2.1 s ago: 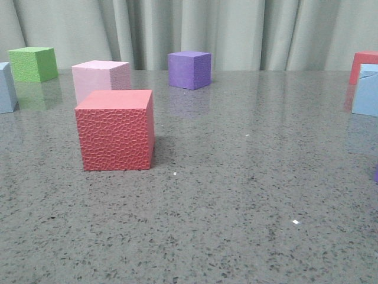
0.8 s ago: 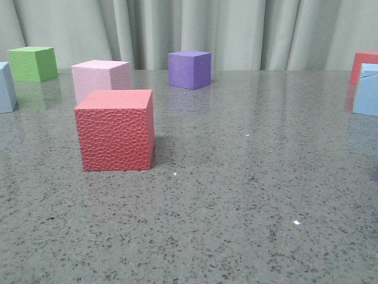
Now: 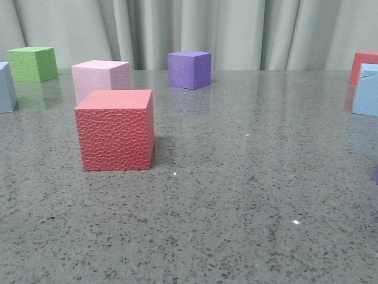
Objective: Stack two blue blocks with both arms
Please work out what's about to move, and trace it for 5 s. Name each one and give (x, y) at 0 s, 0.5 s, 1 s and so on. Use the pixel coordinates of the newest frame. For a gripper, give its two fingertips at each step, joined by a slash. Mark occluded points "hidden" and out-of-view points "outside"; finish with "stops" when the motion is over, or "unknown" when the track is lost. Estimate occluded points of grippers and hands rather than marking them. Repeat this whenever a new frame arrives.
light blue cube with a creased corner: (374, 90) (374, 90) (374, 90) (374, 90) (374, 90) (374, 90) (374, 90) (374, 90) (374, 90) (371, 79) (361, 52)
robot's right gripper: outside outside outside outside outside outside outside (370, 56)/outside (359, 80)/outside (365, 84)/outside (351, 59)/outside

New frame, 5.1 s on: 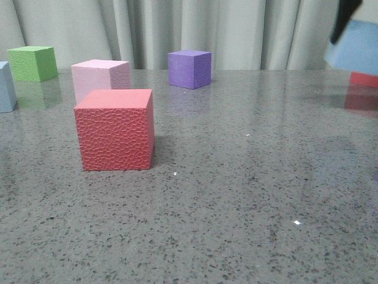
light blue cube with a creased corner: (359, 47) (292, 48) (230, 72) (231, 74) (232, 79) (230, 88) stops
robot's right gripper: (338, 40)/(375, 49) (248, 14)/(280, 24) (211, 65)/(242, 74) (213, 64)/(244, 73) (213, 73)/(244, 81) (209, 77)/(248, 86) (209, 70)/(249, 79) outside outside outside outside

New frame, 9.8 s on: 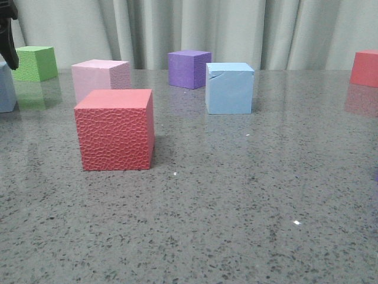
light blue cube: (3, 87) (3, 87) (3, 87) hidden hidden hidden hidden (217, 2) (224, 7) (229, 13) (231, 14)

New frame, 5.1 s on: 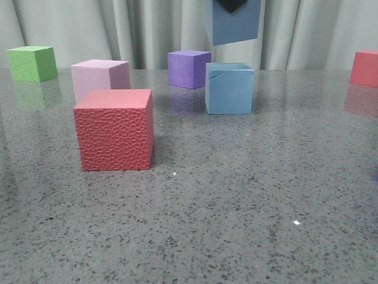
light blue cube: (232, 15) (229, 13) (229, 20) (230, 33) (230, 37) stops
robot's left gripper: outside outside outside (215, 2)/(222, 10) (216, 3)/(220, 12) (218, 2)/(221, 12) (218, 1)/(221, 11) (218, 3)/(221, 13) (218, 5)/(221, 15) stops

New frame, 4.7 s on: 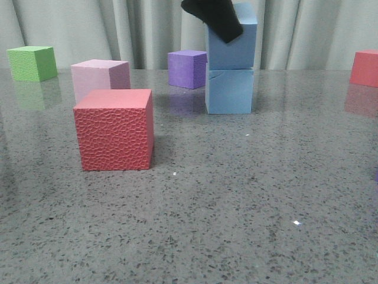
robot's left gripper: (219, 6)/(222, 16) (219, 4)/(222, 17) outside/(226, 16) outside/(229, 12) outside outside outside outside outside outside outside

